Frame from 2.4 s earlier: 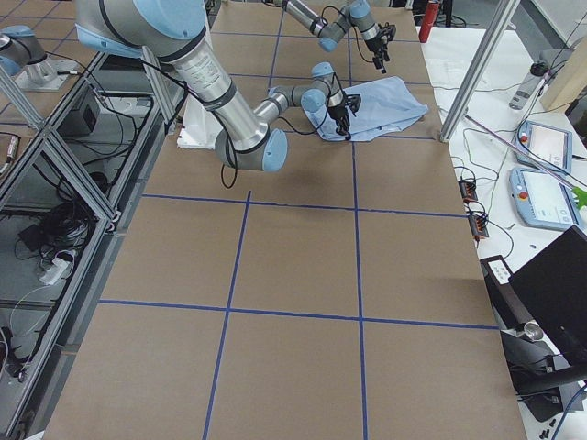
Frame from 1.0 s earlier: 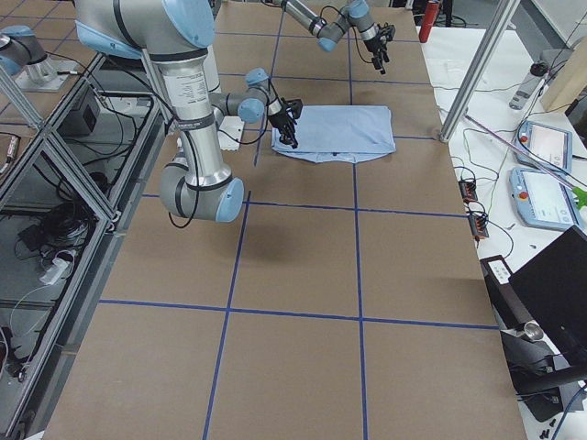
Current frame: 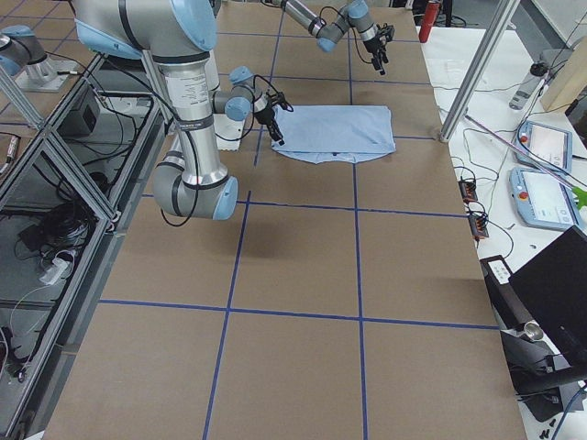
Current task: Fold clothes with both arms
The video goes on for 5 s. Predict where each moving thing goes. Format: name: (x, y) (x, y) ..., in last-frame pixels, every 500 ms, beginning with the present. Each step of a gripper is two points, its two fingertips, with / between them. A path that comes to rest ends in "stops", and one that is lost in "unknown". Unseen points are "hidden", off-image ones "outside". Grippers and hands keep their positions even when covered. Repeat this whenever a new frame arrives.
robot's right gripper: (281, 138)/(283, 145) (281, 140)/(283, 143) (276, 140)/(278, 143) (278, 141)/(280, 143) (283, 138)/(283, 138) (279, 148)/(279, 148) (270, 151)/(270, 151) (275, 142)/(275, 150) (288, 142)/(291, 154) (290, 147)/(293, 158) (294, 154)/(297, 165)

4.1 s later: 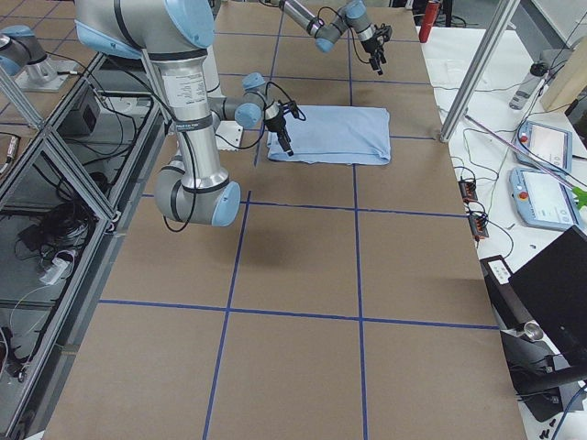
robot's left gripper: (384, 65)/(381, 76) (383, 65)/(380, 76) (383, 65)/(380, 76) (383, 66)/(380, 76) (383, 66)/(380, 76) (383, 66)/(379, 77) (382, 67)/(378, 77) (382, 66)/(378, 77) (378, 67)/(374, 76) (345, 75)/(343, 79) (305, 86)/(305, 88)
robot's right gripper: (289, 143)/(292, 155) (290, 147)/(293, 159) (296, 156)/(298, 166) (309, 167)/(311, 177) (325, 149)/(327, 160) (341, 147)/(343, 158) (344, 153)/(346, 163) (347, 163)/(351, 173) (343, 147)/(346, 161) (326, 134)/(324, 153) (307, 131)/(301, 151)

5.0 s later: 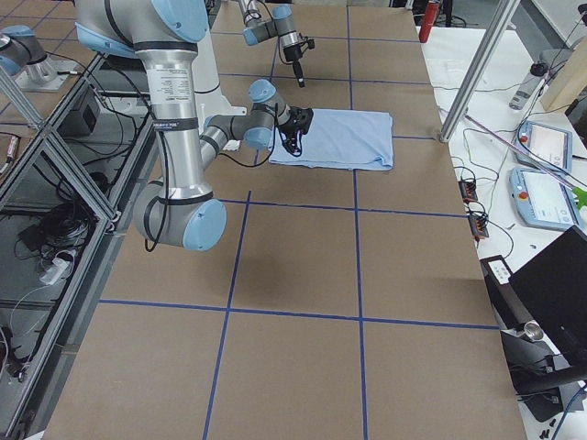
robot's left gripper: (303, 87)/(303, 89) (286, 101)/(289, 103) (284, 105)/(288, 107) (282, 108)/(286, 110) (280, 109)/(283, 111) stops
robot's right gripper: (306, 131)/(300, 151) (304, 131)/(297, 151) (304, 131)/(298, 152) (305, 132)/(298, 152) (305, 132)/(298, 152) (305, 132)/(298, 152) (305, 132)/(298, 152) (303, 133)/(295, 152) (291, 134)/(280, 150) (278, 138)/(267, 149) (278, 141)/(267, 150)

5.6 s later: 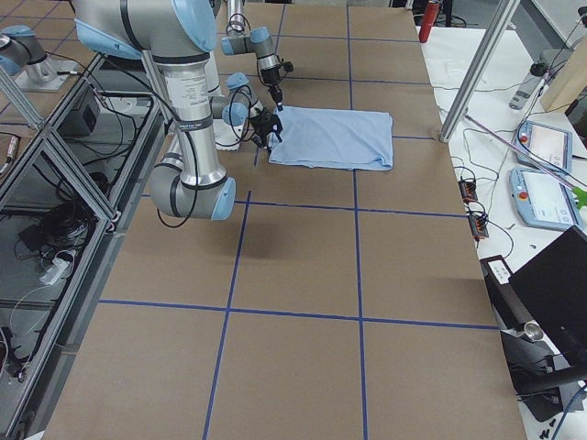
light blue shirt: (332, 138) (332, 138) (333, 138) (325, 133) (316, 127) (308, 127) (304, 128) (310, 129) stops
robot's left gripper: (281, 112)/(281, 112) (281, 112)/(281, 112) (281, 112)/(281, 112) (279, 104)/(279, 104) (267, 69)/(267, 69) (272, 68)/(272, 68) (298, 82)/(298, 83) (322, 92)/(322, 92) (333, 100)/(333, 100) (334, 102)/(334, 102) (336, 95)/(337, 100)
robot's right gripper: (280, 142)/(270, 151) (281, 140)/(272, 149) (278, 143)/(278, 143) (280, 135)/(280, 136) (263, 112)/(263, 112) (265, 109)/(265, 109) (298, 119)/(298, 120) (322, 126)/(322, 126) (330, 129)/(330, 129) (334, 132)/(333, 132) (335, 126)/(331, 134)

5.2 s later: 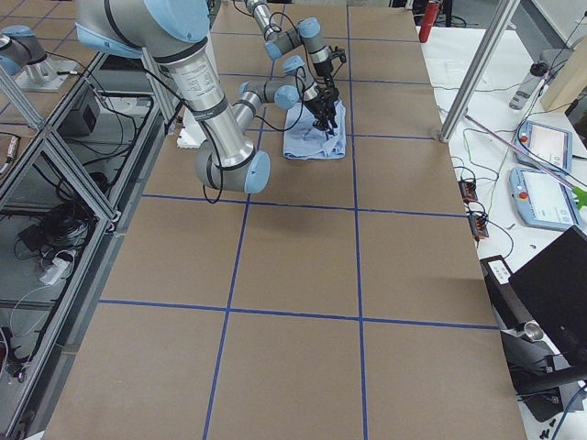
robot's left gripper: (337, 91)/(338, 98) (337, 88)/(338, 96) (337, 88)/(338, 96) (337, 88)/(338, 96) (336, 90)/(337, 98) (327, 100)/(328, 108) (328, 104)/(329, 114) (332, 105)/(333, 115) (353, 99)/(355, 111) (366, 91)/(367, 101) (352, 97)/(354, 103)
robot's right gripper: (333, 123)/(329, 134) (324, 127)/(321, 140) (329, 137)/(329, 149) (356, 151)/(357, 160) (366, 140)/(370, 153) stops

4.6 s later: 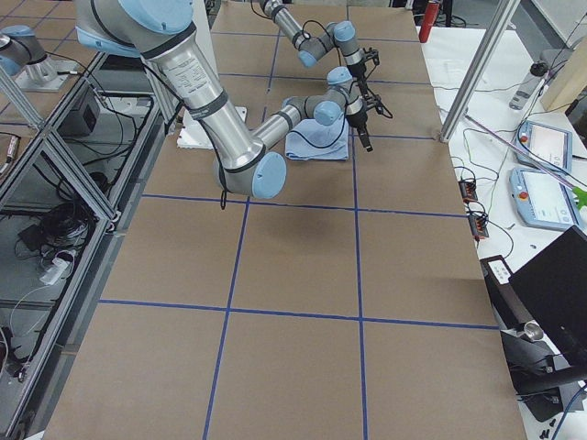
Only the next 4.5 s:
robot's left gripper: (364, 90)/(365, 100) (350, 101)/(351, 105) (344, 105)/(346, 109) (344, 107)/(344, 108) (344, 106)/(344, 106) (348, 102)/(348, 102) (352, 94)/(352, 99) stops
robot's right gripper: (367, 137)/(370, 150) (367, 137)/(370, 151) (367, 137)/(370, 151) (367, 137)/(370, 151) (366, 137)/(370, 151) (366, 137)/(369, 151) (360, 133)/(362, 148) (346, 134)/(347, 145) (344, 137)/(344, 146) (345, 140)/(345, 145)

